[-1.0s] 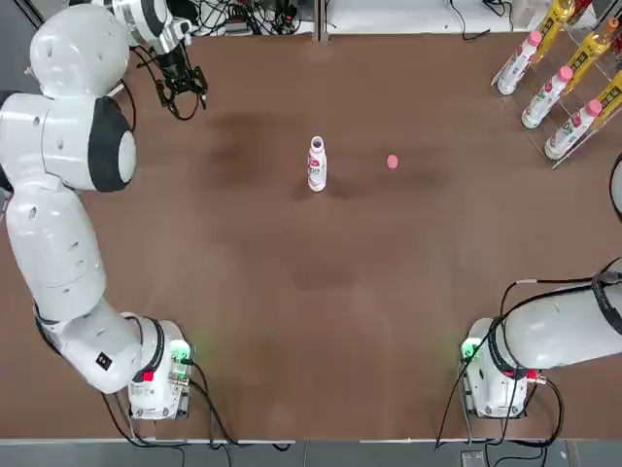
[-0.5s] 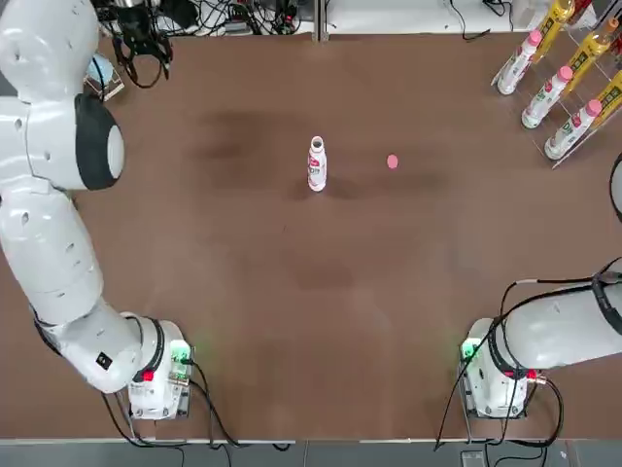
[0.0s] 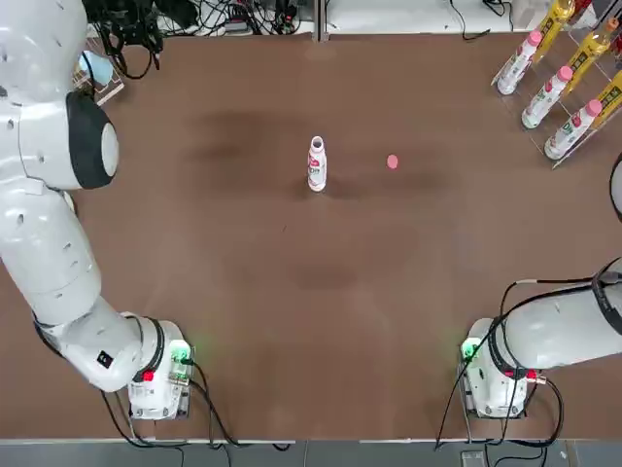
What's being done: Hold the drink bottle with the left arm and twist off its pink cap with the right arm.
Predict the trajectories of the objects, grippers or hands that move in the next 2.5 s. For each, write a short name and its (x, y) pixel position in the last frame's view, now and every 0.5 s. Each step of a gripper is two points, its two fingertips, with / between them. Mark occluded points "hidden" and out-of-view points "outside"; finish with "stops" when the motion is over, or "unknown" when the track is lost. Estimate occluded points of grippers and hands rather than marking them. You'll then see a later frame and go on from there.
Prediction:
left gripper: (114, 60)/(157, 68) (99, 45)/(140, 49) outside outside outside outside

